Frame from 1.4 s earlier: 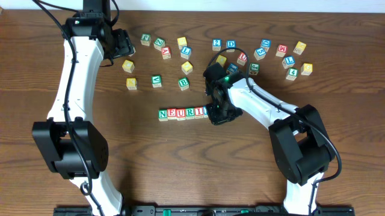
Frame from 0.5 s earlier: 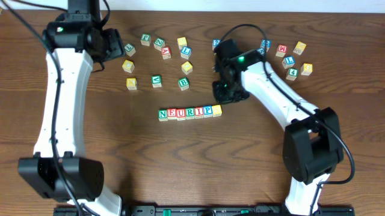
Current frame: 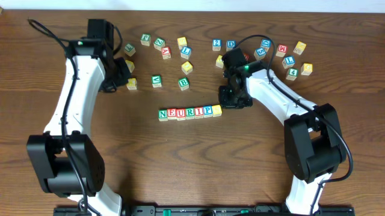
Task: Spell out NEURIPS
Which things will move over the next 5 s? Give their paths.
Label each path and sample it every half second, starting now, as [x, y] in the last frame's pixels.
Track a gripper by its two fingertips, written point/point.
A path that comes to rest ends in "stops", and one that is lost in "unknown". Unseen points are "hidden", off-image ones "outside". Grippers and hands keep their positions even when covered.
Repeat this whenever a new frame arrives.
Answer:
robot's left gripper: [119, 83]/[125, 81] [140, 102]/[141, 101] [151, 110]/[152, 109] [156, 111]/[157, 111] [158, 113]/[159, 113] [158, 116]/[159, 116] [158, 114]/[159, 113] [159, 111]/[160, 111] [156, 112]/[157, 112] [99, 79]/[125, 72] [86, 78]/[115, 69]
robot's right gripper: [225, 106]/[228, 106] [221, 105]/[224, 105] [220, 106]/[223, 106] [221, 108]/[223, 108] [222, 106]/[222, 106] [227, 105]/[229, 105] [222, 108]/[222, 108] [222, 111]/[223, 111] [227, 111]/[228, 111] [249, 80]/[266, 82] [268, 74]/[303, 77]

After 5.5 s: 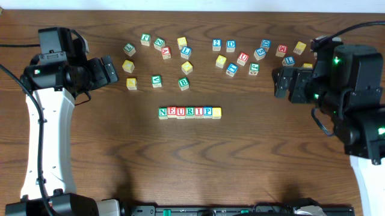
robot's left gripper: [86, 78]/[115, 69] [86, 78]/[115, 69] [86, 78]/[115, 69] [86, 78]/[115, 69] [86, 78]/[115, 69] [71, 69]/[105, 67] [78, 115]/[113, 114] [85, 124]/[118, 122] stops
robot's right gripper: [274, 67]/[311, 67] [282, 102]/[319, 99] [273, 123]/[305, 120] stops

